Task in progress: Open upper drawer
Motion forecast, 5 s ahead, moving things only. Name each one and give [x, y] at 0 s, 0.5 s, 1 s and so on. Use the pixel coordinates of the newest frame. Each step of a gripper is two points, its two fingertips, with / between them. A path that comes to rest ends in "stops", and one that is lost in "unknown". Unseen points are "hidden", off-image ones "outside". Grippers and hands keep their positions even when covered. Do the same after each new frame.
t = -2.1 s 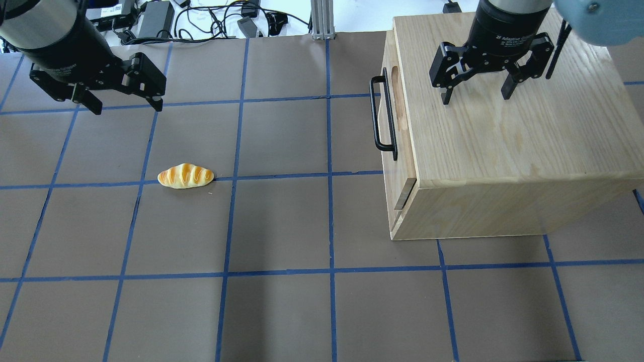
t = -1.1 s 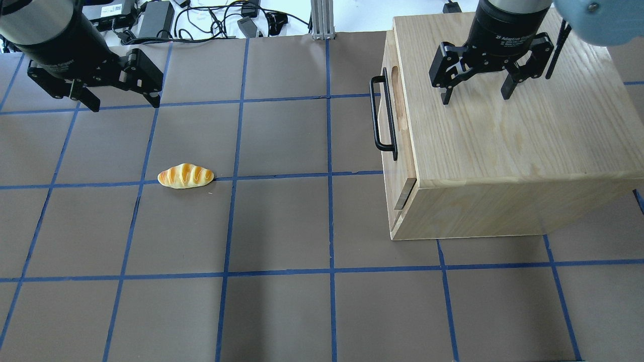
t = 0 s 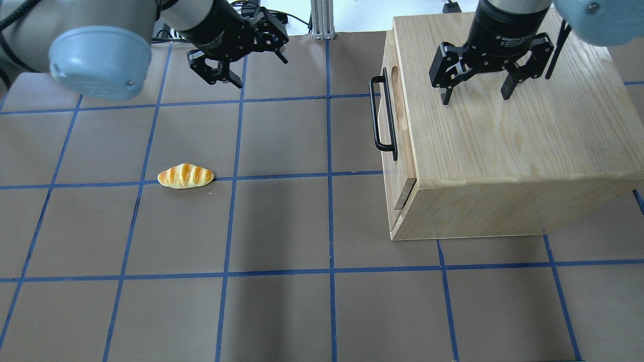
wooden drawer with black handle: [469, 117] [469, 117] [469, 117] [469, 117] [469, 117] [469, 117] [467, 117] [459, 117] [440, 118] [421, 119] [403, 120]
robot's left gripper: [239, 83]/[282, 61] [304, 96]/[343, 71] [328, 110]/[366, 87] [339, 119]/[378, 98] [340, 125]/[378, 104] [338, 124]/[377, 104] [337, 124]/[376, 105] [332, 124]/[371, 107] [315, 123]/[353, 107] [298, 118]/[336, 101] [283, 120]/[319, 102]

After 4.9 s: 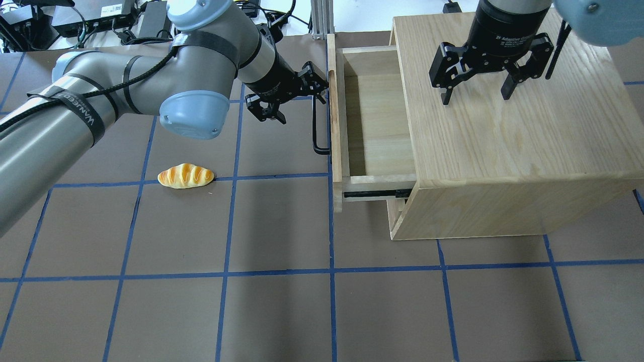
wooden drawer with black handle: [404, 120] [392, 121] [382, 121] [371, 121] [365, 122] [360, 122] stops
robot's left gripper: [285, 119]/[321, 101] [273, 118]/[309, 99] [262, 119]/[298, 99] [254, 120]/[289, 99] [247, 121]/[283, 100] [242, 124]/[278, 102] [209, 116]/[247, 91] [130, 105]/[178, 80] [102, 94]/[154, 78] [101, 86]/[153, 78] [98, 88]/[151, 82]

